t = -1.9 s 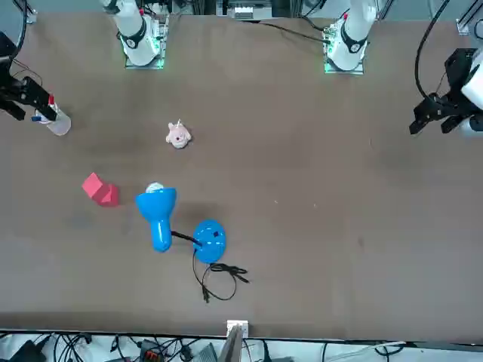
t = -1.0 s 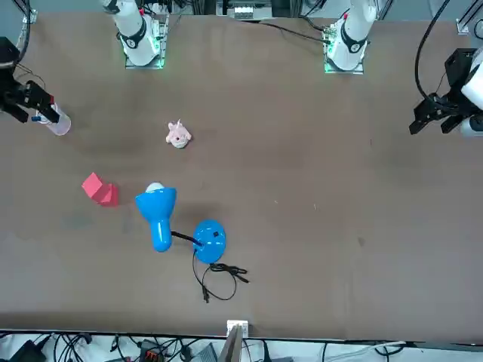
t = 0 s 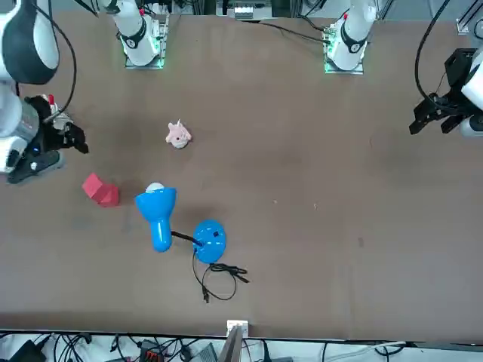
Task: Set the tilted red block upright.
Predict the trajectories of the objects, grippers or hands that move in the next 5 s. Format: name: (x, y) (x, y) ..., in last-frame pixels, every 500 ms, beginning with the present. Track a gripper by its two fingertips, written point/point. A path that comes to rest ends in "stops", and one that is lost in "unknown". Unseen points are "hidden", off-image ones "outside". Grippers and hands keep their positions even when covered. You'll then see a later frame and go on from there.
left gripper: (87, 152)/(60, 158) (91, 164)/(69, 183) (94, 170)/(75, 192) (97, 173)/(79, 197) (101, 176)/(84, 199) (102, 178)/(86, 198) (103, 180)/(87, 197) (103, 181)/(88, 196) (102, 181)/(85, 191) (101, 180)/(81, 185) (103, 182)/(81, 183)

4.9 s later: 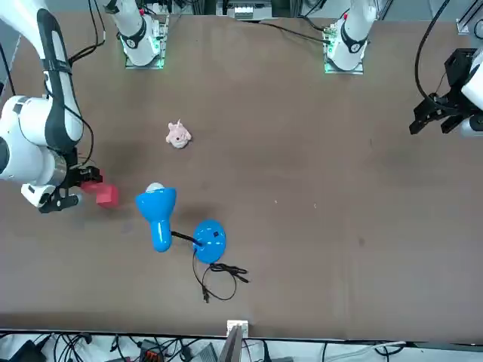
red block: (91, 182) (95, 186) (97, 189) stops
left gripper: (102, 180)/(80, 182) (106, 186)/(84, 186) (107, 189)/(86, 189) stops

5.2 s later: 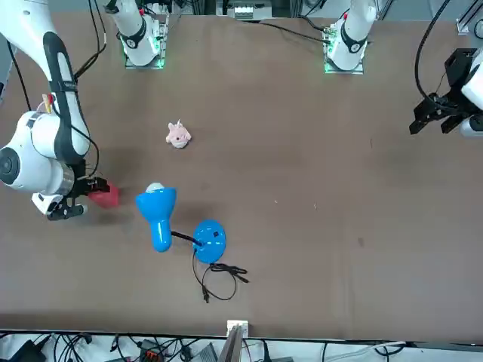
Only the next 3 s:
left gripper: (109, 191)/(88, 191) (110, 191)/(86, 191) (106, 191)/(78, 192) (91, 187)/(64, 192) (75, 171)/(47, 178) (63, 143)/(32, 147) (58, 127)/(27, 128)

